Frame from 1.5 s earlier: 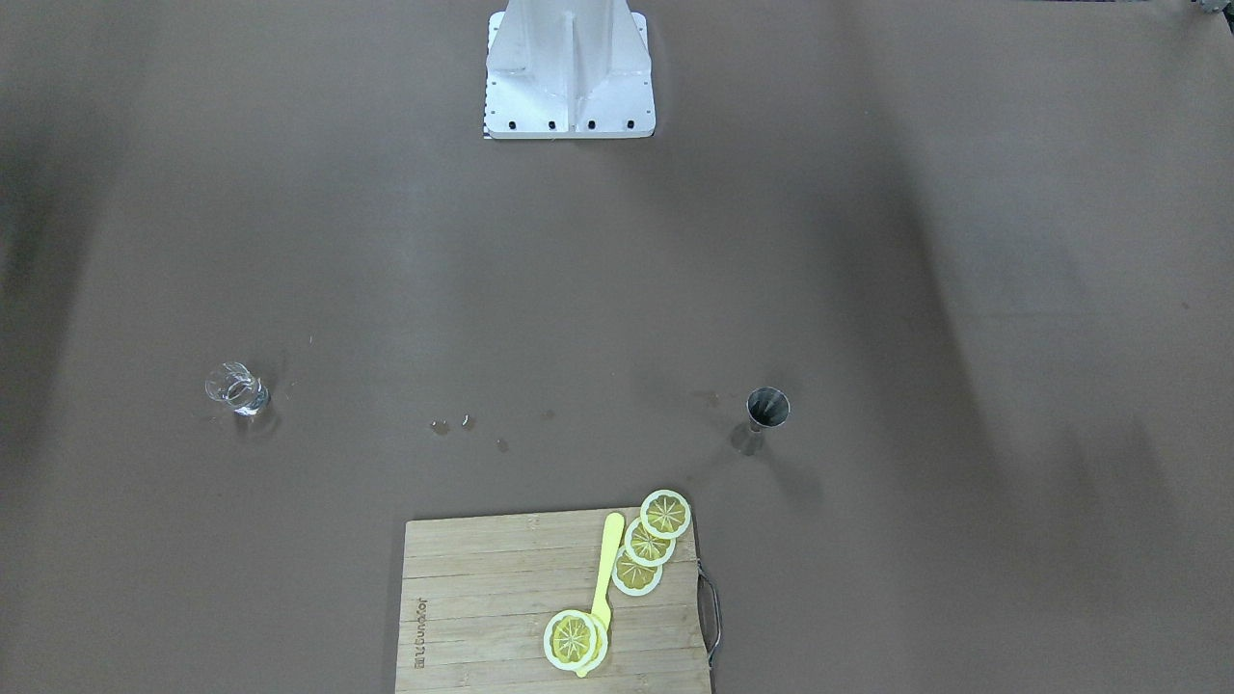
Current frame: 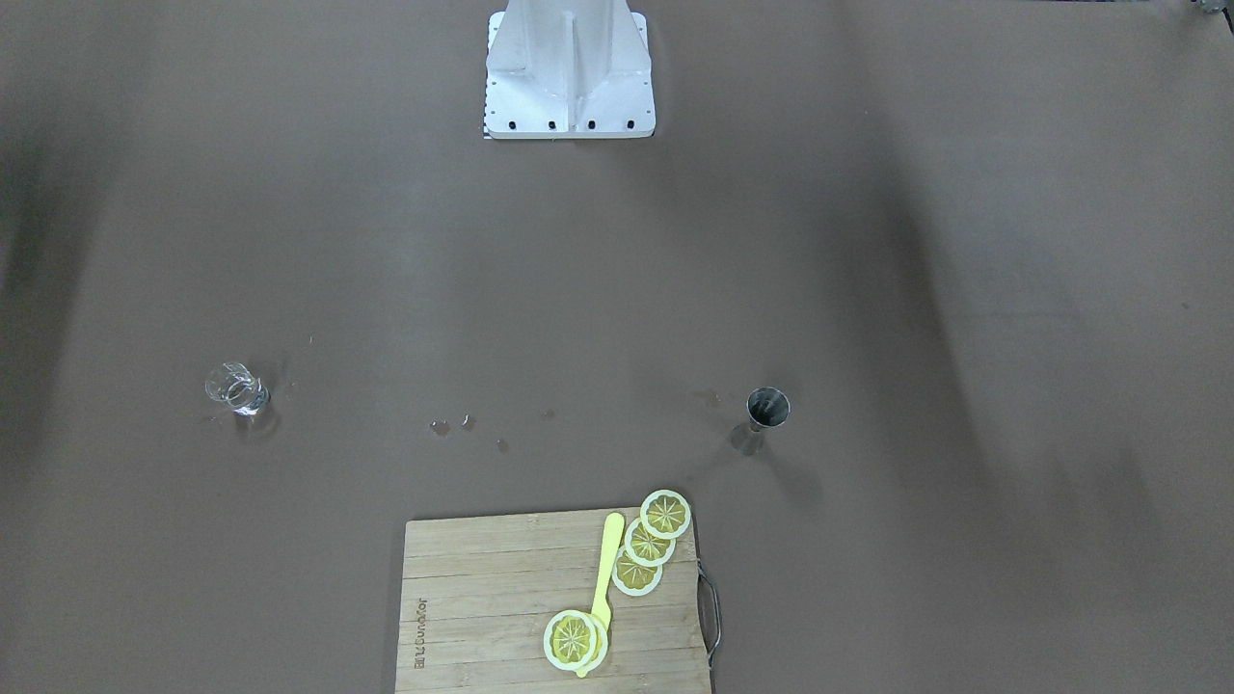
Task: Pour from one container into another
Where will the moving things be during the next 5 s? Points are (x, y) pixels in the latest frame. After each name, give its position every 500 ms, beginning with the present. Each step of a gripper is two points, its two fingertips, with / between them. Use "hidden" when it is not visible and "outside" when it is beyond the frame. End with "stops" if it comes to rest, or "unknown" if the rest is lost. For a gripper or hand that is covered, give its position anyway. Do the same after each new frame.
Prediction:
robot's left gripper: outside outside/(1225, 330) outside/(1174, 337) (1211, 349)/(1130, 333) (1181, 345)/(1099, 324) (1171, 355)/(1086, 328) (1172, 358)/(1080, 329) (1095, 368)/(1007, 341) (1005, 330)/(925, 313) (983, 298)/(903, 293) (951, 304)/(873, 312)
robot's right gripper: outside outside outside outside outside outside outside outside (39, 279)/outside (89, 288)/(31, 347) (132, 297)/(85, 360)

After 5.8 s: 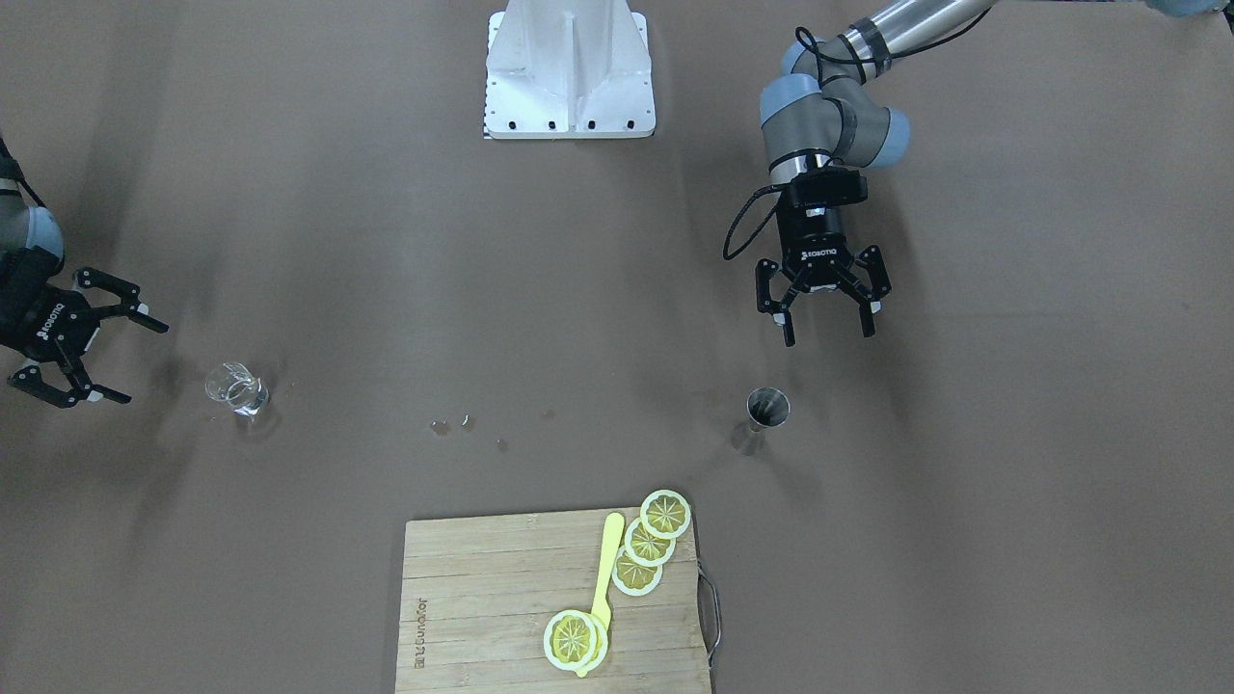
small clear glass cup: (237, 389) (237, 389) (237, 389) (237, 389) (237, 389) (237, 389) (237, 389) (233, 391) (223, 395) (209, 403) (195, 415)
steel jigger: (762, 418) (762, 418) (762, 418) (762, 418) (762, 418) (762, 418) (762, 418) (762, 419) (762, 421) (747, 416) (717, 404)
robot's left gripper: (868, 337)/(795, 346) (820, 354)/(751, 361) (797, 369)/(732, 376) (785, 378)/(722, 386) (799, 396)/(736, 406) (796, 408)/(738, 419) (797, 419)/(741, 430) (789, 428)/(739, 438) (779, 434)/(742, 442) (761, 438)/(746, 441) (726, 427)/(709, 429)
robot's right gripper: (167, 327)/(131, 391) (184, 340)/(148, 404) (210, 339)/(178, 404) (227, 355)/(196, 420) (248, 351)/(223, 411) (249, 357)/(225, 411) (256, 363)/(233, 415) (262, 365)/(242, 411) (256, 375)/(241, 409) (229, 389)/(210, 424) (225, 403)/(204, 440)

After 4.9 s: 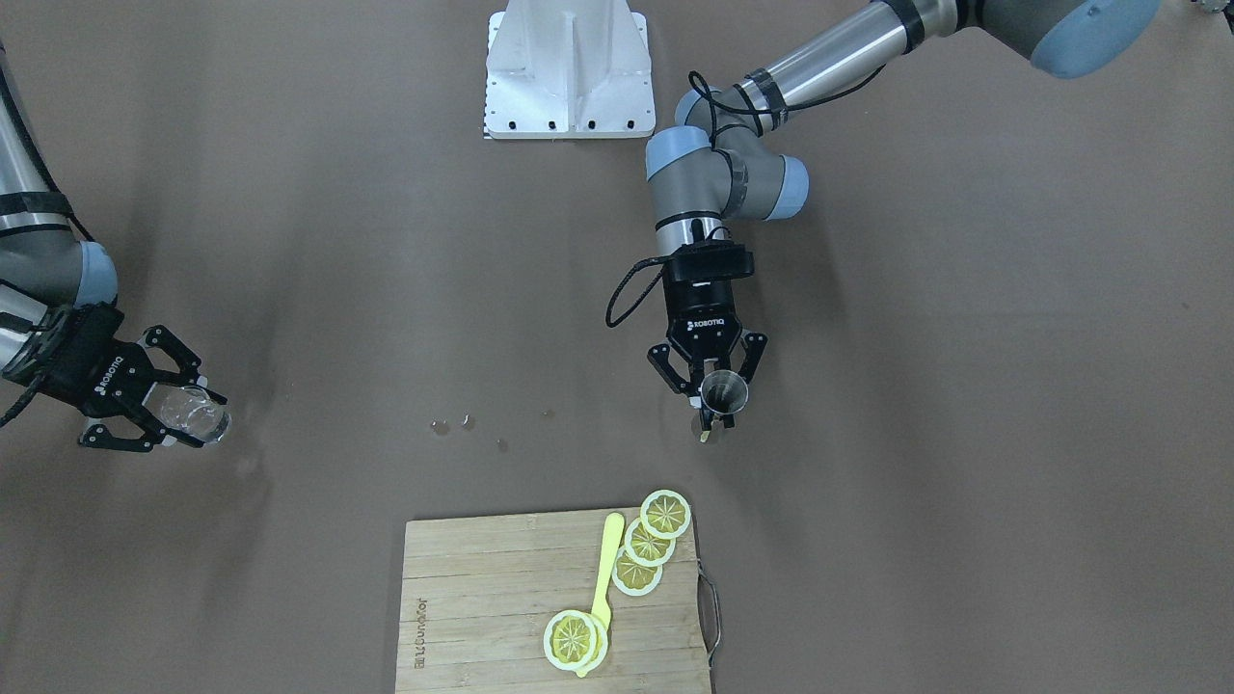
small clear glass cup: (193, 414) (211, 424) (252, 396) (306, 343) (337, 328) (373, 318) (416, 316) (463, 298) (494, 255) (510, 228) (513, 222)
steel jigger: (719, 405) (699, 397) (678, 372) (652, 332) (624, 303) (602, 279) (591, 265) (582, 257) (579, 259) stops
robot's left gripper: (729, 428)/(712, 430) (700, 416)/(683, 418) (682, 398)/(664, 397) (659, 357)/(641, 354) (624, 328)/(608, 324) (609, 308)/(593, 304) (598, 294)/(583, 290) (586, 281)/(571, 277) (584, 281)/(569, 277) stops
robot's right gripper: (224, 401)/(204, 437) (250, 417)/(228, 457) (308, 373)/(287, 418) (332, 317)/(311, 363) (358, 304)/(339, 351) (398, 310)/(386, 356) (432, 316)/(428, 359) (469, 300)/(471, 341) (507, 259)/(511, 297) (497, 214)/(505, 251) (505, 200)/(514, 236)

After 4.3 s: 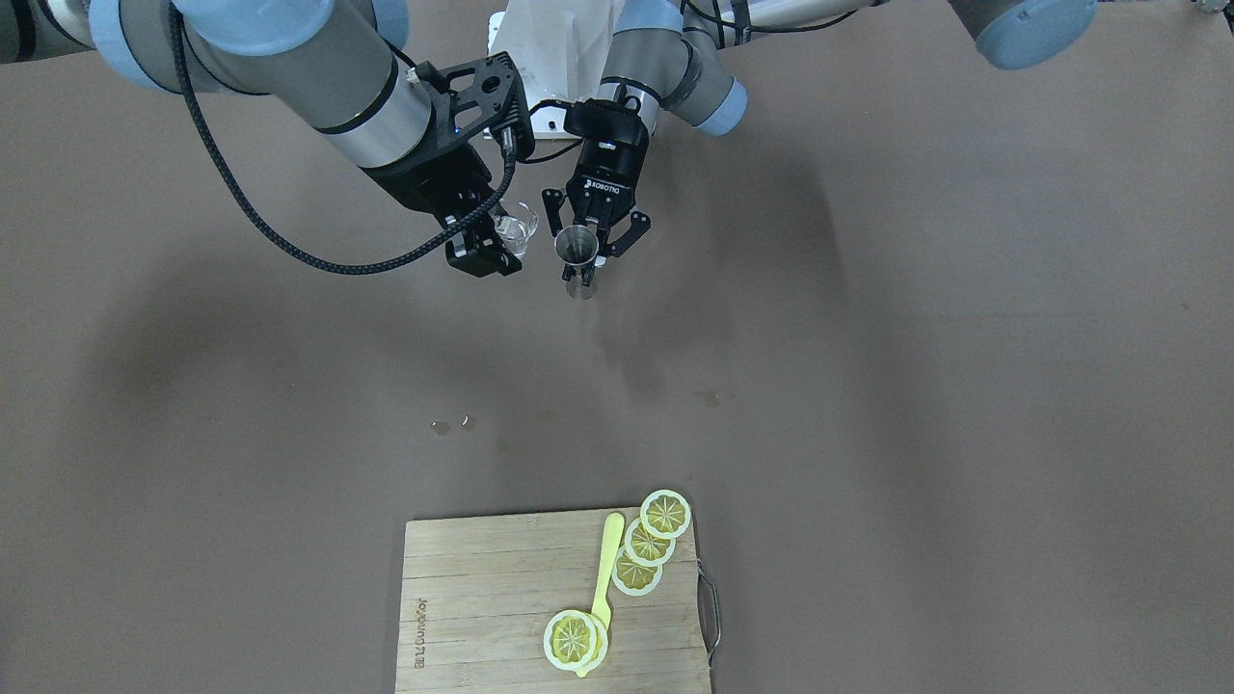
small clear glass cup: (509, 231) (512, 225) (514, 219) (517, 212) (524, 228) (532, 244) (540, 259) (536, 258) (532, 256) (527, 257) (521, 258)
robot's right gripper: (510, 234)/(516, 272) (498, 205)/(506, 241) (508, 201)/(517, 237) (514, 212)/(522, 248) (514, 250)/(520, 288) (524, 263)/(529, 301) (526, 260)/(532, 299) (522, 258)/(527, 297) (518, 255)/(523, 294) stops

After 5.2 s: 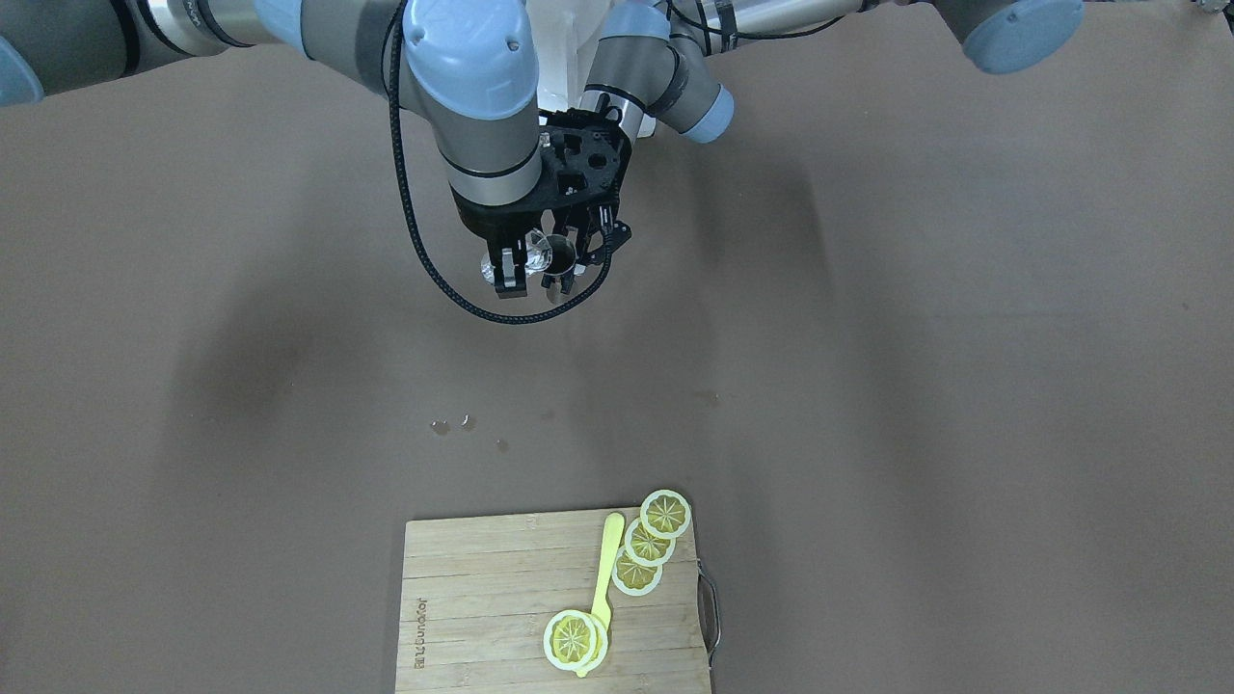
small clear glass cup: (519, 258) (521, 260) (520, 257) (515, 253) (511, 249) (510, 245) (512, 242) (514, 238) (489, 239) (443, 241) (389, 253)
robot's right gripper: (514, 250)/(517, 289) (519, 252)/(522, 291) (516, 246)/(517, 285) (509, 238)/(511, 277) (505, 230)/(506, 269) (503, 226)/(505, 265) (503, 227)/(505, 266) (511, 225)/(514, 264) (499, 219)/(501, 258) (435, 231)/(434, 271) (377, 267)/(370, 305)

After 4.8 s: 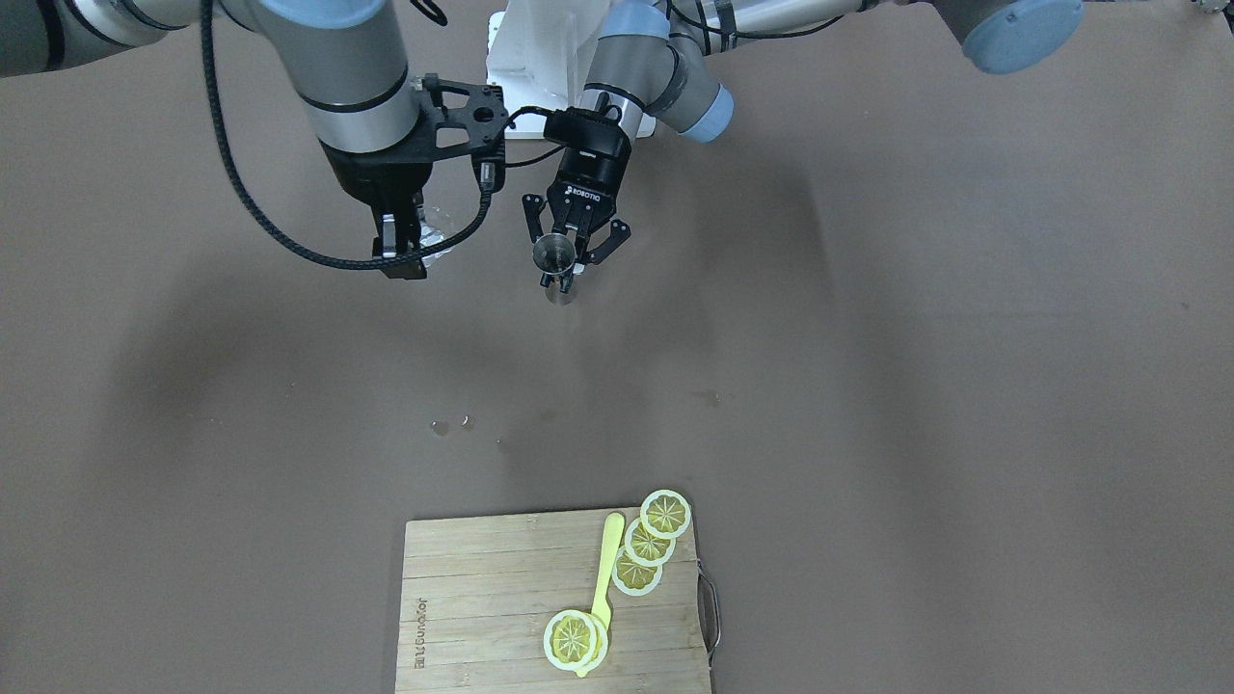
small clear glass cup: (415, 243) (348, 269) (282, 296) (242, 317) (227, 333) (212, 349) (214, 360) (216, 370) (218, 380) (217, 386) (216, 391)
steel jigger: (555, 266) (604, 259) (652, 252) (720, 249) (807, 250) (889, 251) (888, 259) (888, 268) (887, 276) (870, 279) (856, 282)
robot's left gripper: (565, 293)/(550, 288) (593, 299)/(578, 293) (639, 281)/(625, 275) (706, 283)/(691, 277) (809, 278)/(793, 275) (886, 277)/(870, 274) (895, 295)/(880, 293) (898, 298)/(884, 298) (889, 303)/(874, 303) (863, 304)/(849, 304) (857, 307)/(842, 307)
robot's right gripper: (392, 251)/(388, 291) (350, 282)/(338, 319) (289, 298)/(270, 335) (261, 304)/(237, 339) (253, 322)/(232, 356) (241, 339)/(222, 373) (233, 354)/(213, 388) (246, 363)/(229, 397) (245, 364)/(228, 398) (244, 369)/(226, 403) (240, 378)/(220, 412)

